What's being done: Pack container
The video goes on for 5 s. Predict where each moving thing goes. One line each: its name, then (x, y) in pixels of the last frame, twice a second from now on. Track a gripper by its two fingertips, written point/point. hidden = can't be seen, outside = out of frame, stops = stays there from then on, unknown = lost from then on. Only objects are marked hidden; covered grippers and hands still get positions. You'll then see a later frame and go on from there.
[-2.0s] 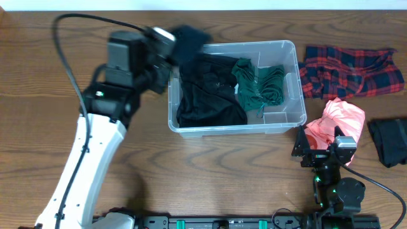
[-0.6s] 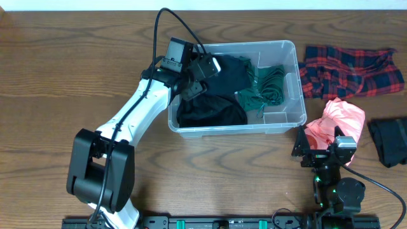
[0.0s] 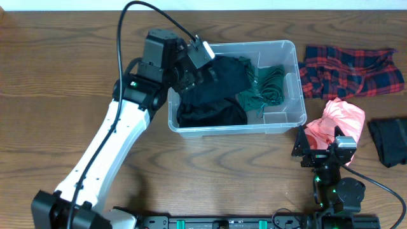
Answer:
robot's left gripper: (183, 47)/(197, 69) (201, 61)/(205, 65) (201, 85)/(204, 88) (182, 48)/(198, 56) (74, 60)/(110, 59) (51, 68)/(87, 63) stops
robot's right gripper: (301, 127)/(334, 127) (301, 127)/(334, 127) (301, 127)/(334, 127) (301, 127)/(334, 127) (301, 127)/(334, 127) (301, 127)/(334, 127) (303, 126)/(336, 128) (329, 124)/(366, 134) (362, 102)/(398, 124) (392, 102)/outside (399, 132)/outside

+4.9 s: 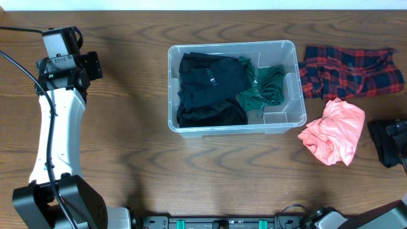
black folded garment: (390, 141) (390, 141) (390, 141) (390, 142) (389, 142) (345, 116) (286, 80) (261, 93) (261, 102) stops
robot's right gripper: (395, 127)/outside (401, 141)/outside (403, 139)/outside (400, 143)/(406, 161) (402, 148)/(404, 151) outside (305, 71)/(307, 70) (271, 94)/(272, 92) (274, 102)/(274, 101) (272, 111)/(272, 110) (268, 107)/(277, 78)

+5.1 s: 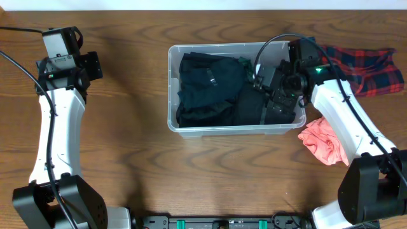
robot's right gripper: (268, 103)/(279, 75) (261, 93)/(284, 72) (266, 91)/(266, 91) (268, 101)/(268, 101) (267, 99)/(267, 99) (262, 99)/(262, 99) (266, 95)/(266, 95) (278, 96)/(278, 96) (280, 100)/(281, 100) (278, 101)/(283, 100) (305, 90)/(317, 91)

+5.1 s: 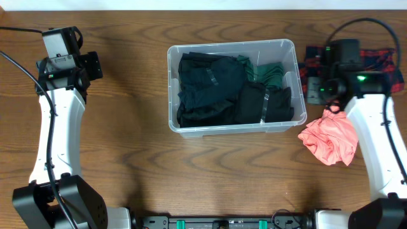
pink garment: (333, 132) (333, 132) (333, 132) (333, 132) (332, 133) (335, 128) (339, 97) (294, 57) (284, 68) (275, 78) (267, 87)
robot's right gripper: (314, 93)/(328, 94) (342, 103)/(374, 119) (346, 124)/(373, 144) (342, 125)/(362, 143) (339, 126)/(356, 140) (343, 137)/(345, 138) (353, 81)/(356, 82) (290, 48)/(293, 48) (267, 68)/(269, 68) (266, 80)/(269, 80) (273, 79)/(275, 79)

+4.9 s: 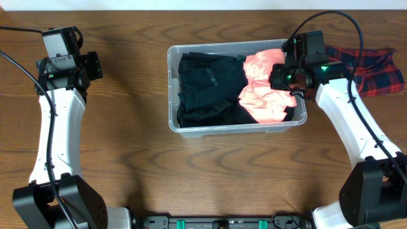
robot's right gripper: (272, 78)/(275, 78) (264, 77)/(287, 77) (267, 71)/(290, 68) (268, 82)/(272, 81) (268, 95)/(270, 94) (270, 94)/(272, 94) (271, 66)/(273, 65) (252, 82)/(254, 82) (284, 58)/(292, 57) (376, 68)/(385, 72) (375, 77)/(386, 83)

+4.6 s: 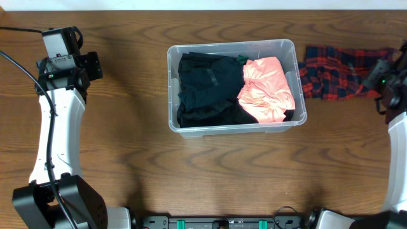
red plaid garment: (350, 72) (350, 72) (350, 72) (350, 72) (349, 72) (346, 71) (344, 72) (351, 79) (366, 84) (346, 64) (273, 44)
robot's right gripper: (380, 71)/(389, 76) (379, 78)/(390, 84) outside (394, 67)/outside (384, 70)/(396, 93) (378, 69)/(386, 85) (378, 76)/(380, 79) (390, 71)/(390, 71) outside (388, 31)/(388, 31) (291, 4)/(291, 4)

